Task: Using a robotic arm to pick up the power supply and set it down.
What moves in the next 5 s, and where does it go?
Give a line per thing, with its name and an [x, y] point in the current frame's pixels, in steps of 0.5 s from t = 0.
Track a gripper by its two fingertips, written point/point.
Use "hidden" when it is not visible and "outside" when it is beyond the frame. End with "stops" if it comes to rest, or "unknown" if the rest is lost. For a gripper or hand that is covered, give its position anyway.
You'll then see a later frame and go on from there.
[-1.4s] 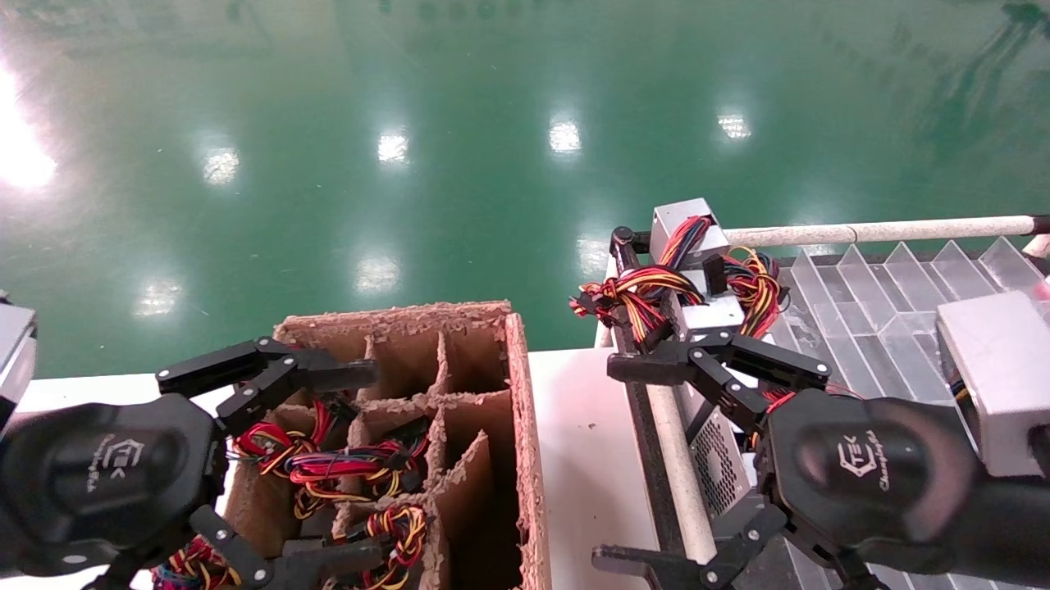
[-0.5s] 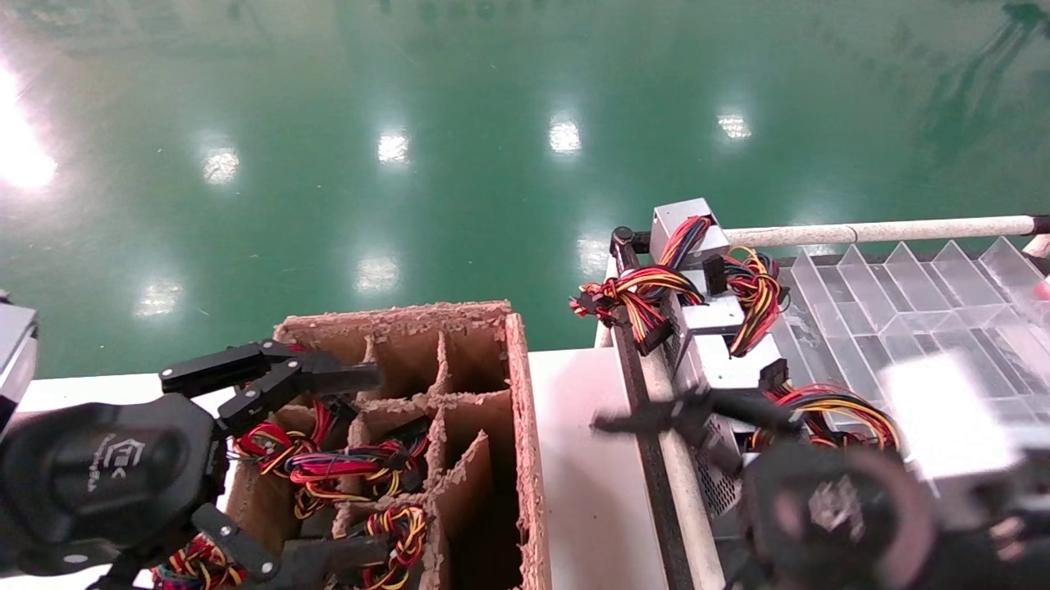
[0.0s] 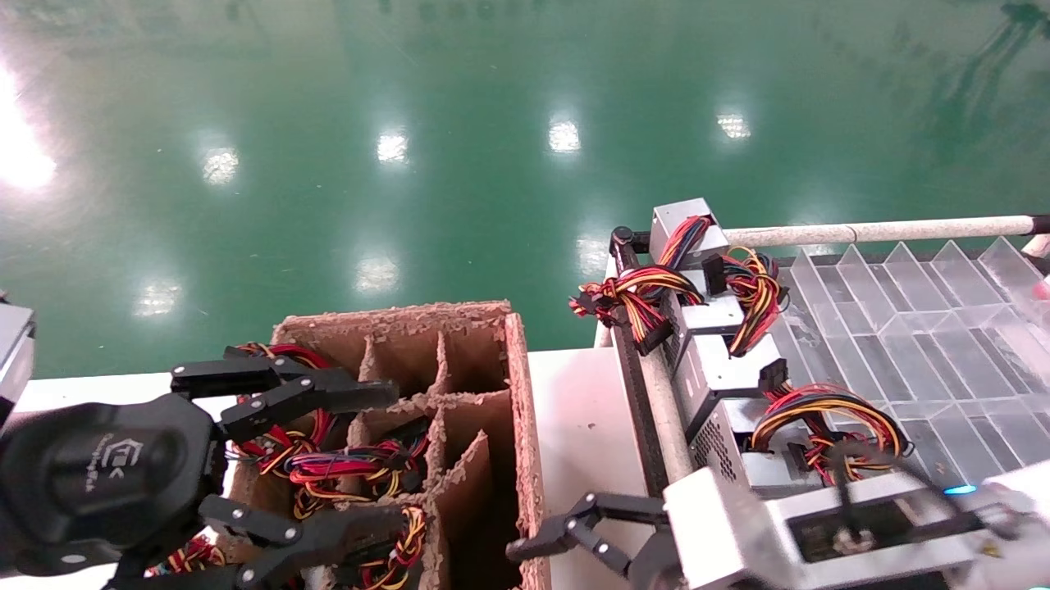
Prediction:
grey power supply with coloured cables: hidden hidden hidden hidden hidden hidden [471, 577] [476, 535] [593, 461] [751, 525] [845, 569]
robot's left gripper: [389, 530]/[391, 396] [405, 487]/[405, 429] [408, 463]/[408, 449] stops
robot's right gripper: outside outside outside outside outside outside outside [472, 522]/[472, 493] [644, 399]/[644, 373] [847, 474]/[844, 447] [972, 558]/[967, 531]

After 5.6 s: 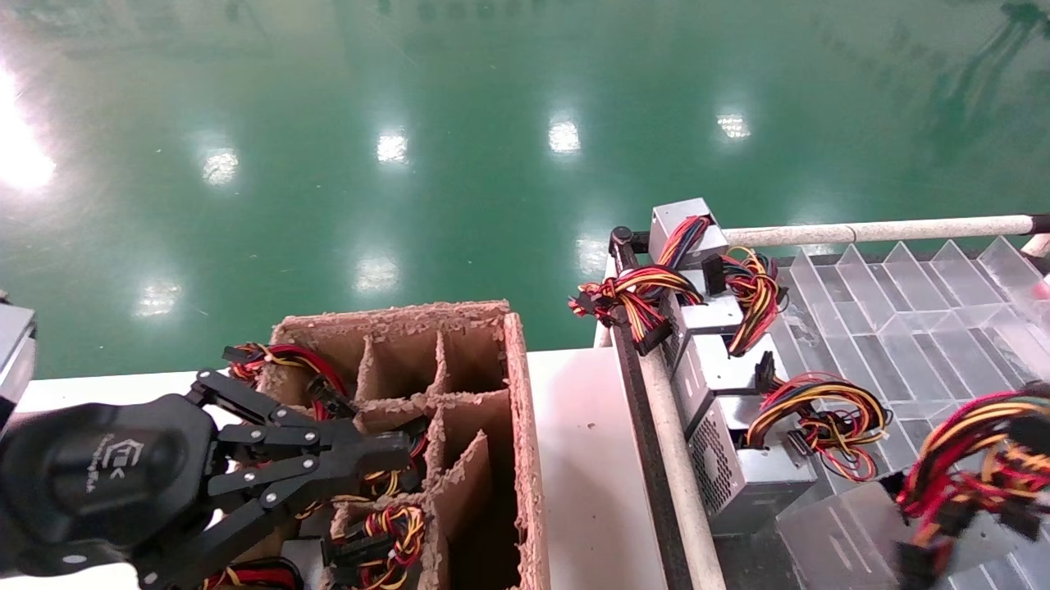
grey power supply with coloured cables: [889, 528] [853, 531] [817, 535] [796, 539] [797, 543] stops
robot's left gripper: [408, 461]/[408, 452] [408, 461]/[408, 452] [408, 461]/[408, 452] [408, 461]/[408, 452] [408, 461]/[408, 452] [408, 461]/[408, 452] [408, 461]/[408, 452] [408, 461]/[408, 452] [408, 471]/[408, 442] [398, 508]/[399, 412] [380, 544]/[384, 387]
robot's right gripper: [1000, 445]/[1003, 429] [922, 446]/[926, 431] [870, 451]/[874, 438] [845, 435]/[850, 424] [835, 418]/[846, 392] [787, 407]/[805, 329] [729, 504]/[737, 358] [676, 585]/[671, 404] outside/[628, 429] [610, 580]/[611, 423] [608, 575]/[610, 422]

